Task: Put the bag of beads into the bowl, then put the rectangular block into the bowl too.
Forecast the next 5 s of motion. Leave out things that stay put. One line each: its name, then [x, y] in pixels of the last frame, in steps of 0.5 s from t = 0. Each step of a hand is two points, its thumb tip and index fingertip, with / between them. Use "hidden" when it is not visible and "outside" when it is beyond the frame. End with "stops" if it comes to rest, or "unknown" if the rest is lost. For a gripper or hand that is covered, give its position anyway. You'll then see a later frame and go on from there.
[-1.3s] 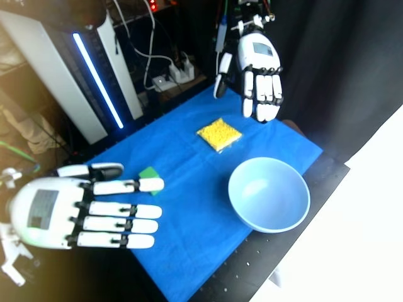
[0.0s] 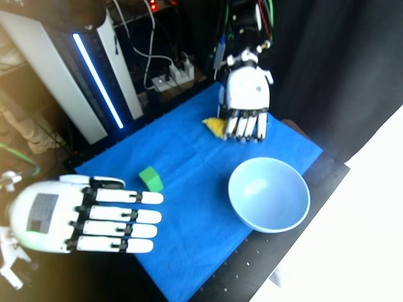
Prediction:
bag of yellow beads: [222, 129] [248, 99] [258, 186] [263, 202] [264, 202] [264, 202] [264, 202] [264, 202] hidden hidden hidden
green rectangular block: [151, 180] [151, 180] [151, 180] [151, 180] [151, 180] [156, 177] [163, 172] [170, 168] hidden hidden hidden
left robot hand: [124, 184]/[162, 198] [127, 184]/[166, 196] [131, 181]/[169, 195] [127, 164]/[169, 177] [132, 153]/[176, 165] [144, 153]/[179, 162] [156, 155]/[181, 162] [169, 157]/[182, 161] [233, 167]/[246, 175] [273, 174]/[313, 171] [228, 150]/[287, 138]
right robot hand: [220, 122]/[225, 138] [244, 88]/[259, 104] [247, 144]/[297, 181] [238, 113]/[285, 132] [215, 96]/[251, 111] [209, 94]/[244, 110] [207, 94]/[245, 110] [206, 93]/[245, 111] [205, 91]/[247, 109] [208, 94]/[245, 113] [211, 91]/[247, 107]

